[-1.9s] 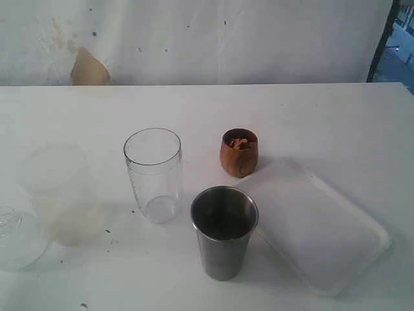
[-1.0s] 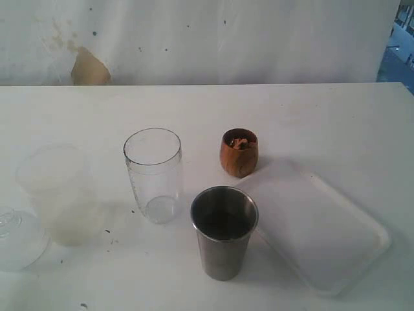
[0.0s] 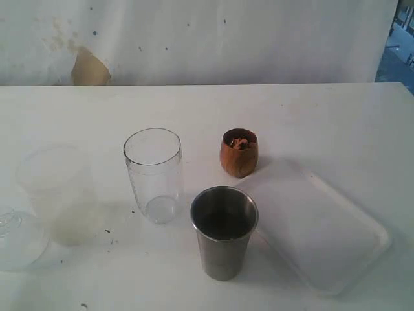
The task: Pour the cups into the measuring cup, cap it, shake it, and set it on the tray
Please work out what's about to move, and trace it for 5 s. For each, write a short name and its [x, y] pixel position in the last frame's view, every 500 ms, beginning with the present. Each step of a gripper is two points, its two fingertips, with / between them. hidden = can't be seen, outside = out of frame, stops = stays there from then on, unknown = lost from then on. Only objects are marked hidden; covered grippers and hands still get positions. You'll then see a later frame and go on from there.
brown wooden cup: [239, 153] [239, 153] [239, 153] [239, 153] [239, 153] [239, 153] [239, 153] [239, 153] [238, 153] [236, 151] [238, 136]
small brown and gold pieces: [239, 146] [239, 146] [239, 146] [239, 146] [239, 146] [239, 146] [239, 146] [239, 146] [239, 147] [238, 145] [239, 130]
black robot gripper: outside outside outside outside [257, 156]/[296, 128] [238, 160]/[272, 130] [220, 161]/[251, 130] [214, 161]/[245, 132] [210, 159]/[241, 132] [207, 153]/[238, 129] [210, 136]/[240, 115]

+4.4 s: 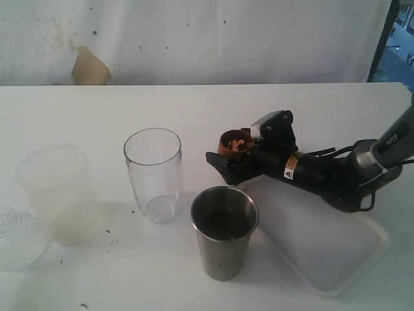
brown wooden cup: [236, 154] [238, 139] [239, 124] [237, 110] [217, 101] [198, 92] [177, 84] [166, 84] [164, 88] [163, 92] [162, 93]
small brown and gold pieces: [237, 148] [239, 133] [241, 118] [238, 105] [217, 98] [197, 91] [175, 85] [165, 88] [162, 94] [160, 99] [160, 100]
black robot gripper: [206, 156]/[238, 132] [209, 140]/[240, 118] [212, 123]/[242, 104] [210, 110]/[239, 91] [191, 108]/[217, 80] [171, 107]/[194, 69] [152, 104]/[174, 63] [145, 108]/[162, 61] [147, 117]/[155, 64] [150, 123]/[150, 69] [151, 124]/[147, 70]

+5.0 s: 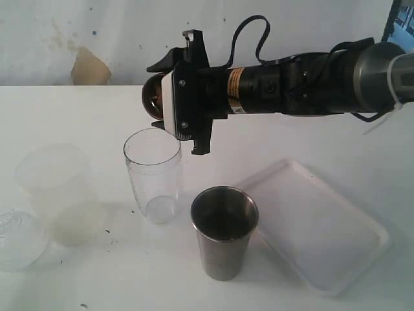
brown wooden cup: [162, 93] [160, 94] [158, 95] [156, 96] [155, 96] [155, 97] [155, 97] [157, 98] [157, 96] [155, 92] [158, 91]
small brown and gold pieces: [160, 100] [158, 102] [157, 104] [156, 106] [156, 108] [157, 110] [157, 112] [158, 115] [157, 114] [156, 112] [159, 173]
black robot gripper: [151, 124]/[147, 70] [151, 126]/[142, 72] [151, 127]/[138, 75] [151, 128]/[133, 77] [155, 126]/[131, 80] [158, 125]/[128, 83] [163, 122]/[126, 86] [170, 120]/[126, 90] [171, 117]/[124, 90] [171, 111]/[122, 87] [174, 106]/[122, 90]

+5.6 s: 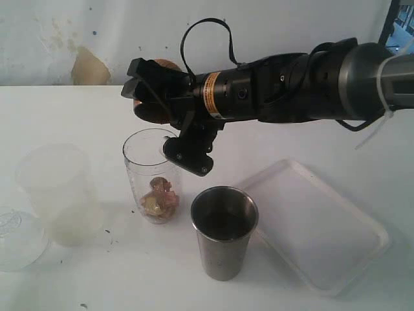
brown wooden cup: [158, 91] [153, 91] [148, 88] [151, 80] [181, 52] [238, 44] [290, 78] [263, 107] [250, 111] [245, 113] [241, 112]
black robot gripper: [175, 105]/[122, 93] [168, 109]/[120, 85] [158, 111]/[119, 77] [153, 106]/[127, 64] [168, 74]/[171, 29] [213, 54]/[238, 21] [264, 73]/[295, 61] [241, 103]/[269, 91] [228, 107]/[258, 94] [226, 107]/[257, 94] [224, 112]/[256, 93]

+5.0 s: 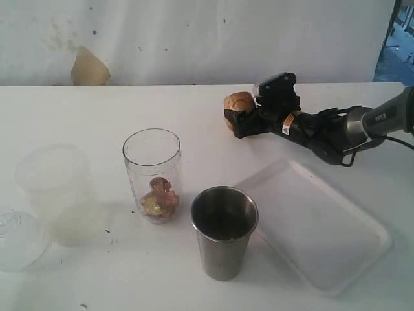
brown wooden cup: [241, 112] [243, 124] [246, 125] [246, 125] [246, 125] [246, 125] [246, 125] [246, 125] [246, 125] [246, 125] hidden
stainless steel cup: [224, 232] [224, 232] [224, 232] [224, 232] [224, 231] [224, 230] [225, 228] [225, 228] [225, 227] [225, 224] [225, 144]
black robot gripper: [224, 112]/[256, 93] [230, 94]/[260, 81] [232, 64]/[264, 53] [226, 1]/[256, 0] [212, 161]/[258, 119] [203, 255]/[259, 190] [202, 249]/[258, 189] [199, 251]/[253, 188] [196, 247]/[246, 186] [198, 242]/[245, 188] [196, 159]/[243, 119]

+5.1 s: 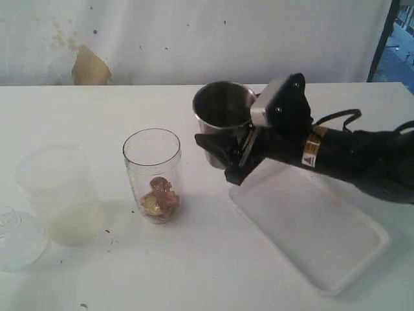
stainless steel cup: [225, 124] [214, 69] [198, 74] [181, 80] [168, 86] [169, 90] [169, 91] [168, 89] [167, 86] [167, 85] [168, 76]
black robot gripper: [195, 138]/[243, 101] [187, 80]/[228, 44] [175, 93]/[211, 47] [162, 106]/[194, 50] [154, 120]/[180, 54] [158, 123]/[174, 59] [162, 124]/[170, 61] [164, 120]/[165, 58] [165, 116]/[160, 54] [166, 115]/[157, 53] [168, 106]/[156, 45]

